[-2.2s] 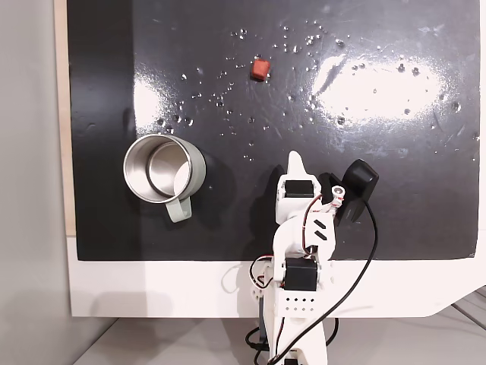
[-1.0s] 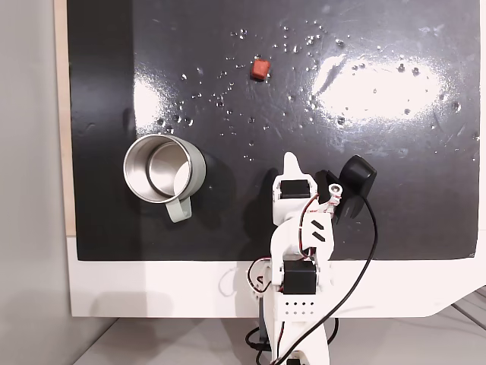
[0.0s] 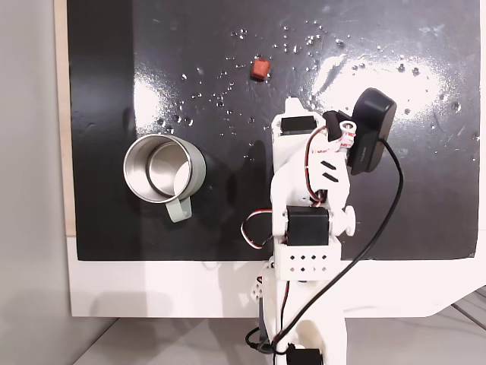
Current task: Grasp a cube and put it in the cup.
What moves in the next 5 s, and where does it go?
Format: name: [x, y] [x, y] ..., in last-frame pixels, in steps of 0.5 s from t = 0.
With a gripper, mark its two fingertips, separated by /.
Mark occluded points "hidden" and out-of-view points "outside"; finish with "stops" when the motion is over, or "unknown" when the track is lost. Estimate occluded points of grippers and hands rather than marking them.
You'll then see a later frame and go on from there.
gripper: [288, 100]/[288, 100] [278, 90]/[278, 89] [260, 84]/[260, 82] [257, 76]/[257, 74] [260, 69]/[261, 65] [260, 71]/[262, 56] [261, 80]/[263, 49] [261, 81]/[263, 51] [261, 84]/[263, 54] [262, 87]/[263, 60] [261, 86]/[262, 71]

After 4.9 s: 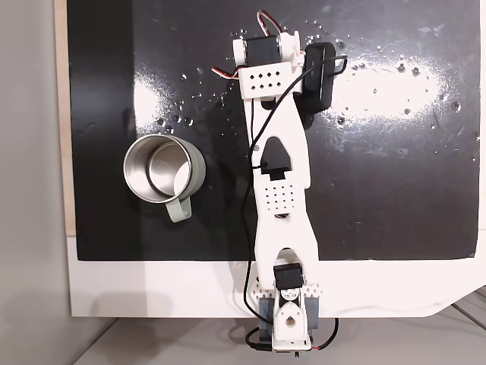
gripper: [261, 86]/[262, 69] [262, 87]/[262, 74] [261, 73]/[261, 59] [261, 62]/[262, 45] [259, 70]/[260, 52] [216, 94]/[211, 78] [173, 141]/[163, 130] [168, 170]/[156, 161] [168, 177]/[153, 167] [169, 178]/[140, 160] [170, 180]/[141, 160]

